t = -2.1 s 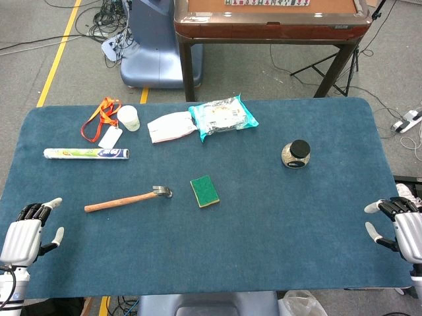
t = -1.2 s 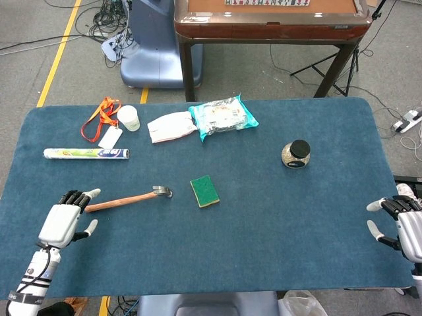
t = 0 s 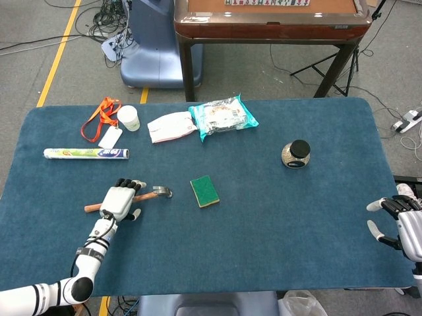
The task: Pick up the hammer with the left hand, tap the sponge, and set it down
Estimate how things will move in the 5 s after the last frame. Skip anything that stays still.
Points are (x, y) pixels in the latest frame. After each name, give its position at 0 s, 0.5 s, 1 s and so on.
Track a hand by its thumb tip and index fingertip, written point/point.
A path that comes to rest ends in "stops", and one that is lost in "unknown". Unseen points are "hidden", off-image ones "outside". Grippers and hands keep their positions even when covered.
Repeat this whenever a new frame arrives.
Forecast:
claw hammer with wooden handle: (130, 199) (130, 199) (130, 199) (130, 199) (130, 199) (130, 199) (130, 199) (128, 197) (127, 195) (127, 193) (139, 191)
left robot hand: (140, 209)/(145, 184) (144, 207)/(144, 186) (144, 206)/(143, 188) (142, 205)/(142, 190) (140, 203)/(141, 192) (139, 201)/(140, 193) (139, 201)/(140, 193) (139, 199)/(140, 191) (139, 197)/(140, 190) (141, 195)/(142, 188) (150, 194)/(155, 187)

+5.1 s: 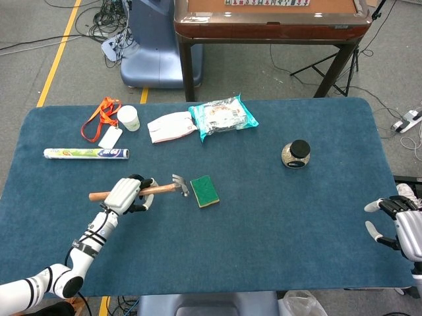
claw hammer with wooden handle: (141, 191) (158, 194) (162, 188) (160, 182) (163, 178) (168, 184) (169, 181) (171, 185) (161, 186) (149, 186) (140, 188)
left robot hand: (152, 194)/(158, 187) (167, 199)/(174, 192) (171, 193)/(179, 187) (170, 188)/(177, 182) (173, 183)/(180, 176) (179, 190)/(185, 183) (181, 187)/(186, 180) (182, 190)/(188, 184) (172, 191)/(179, 185) (160, 191)/(167, 185) (152, 193)/(158, 187)

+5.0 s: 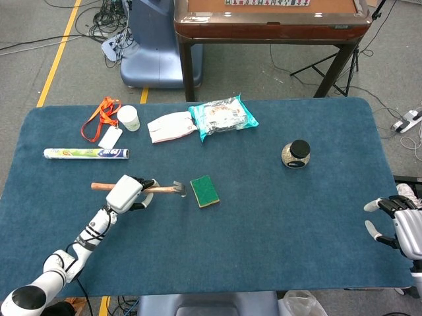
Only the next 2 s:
claw hammer with wooden handle: (140, 188) (146, 192) (144, 203) stops
left robot hand: (152, 193)/(158, 187) (152, 196)/(162, 171) (128, 196)/(136, 172) (92, 202)/(96, 179) (68, 206)/(69, 184)

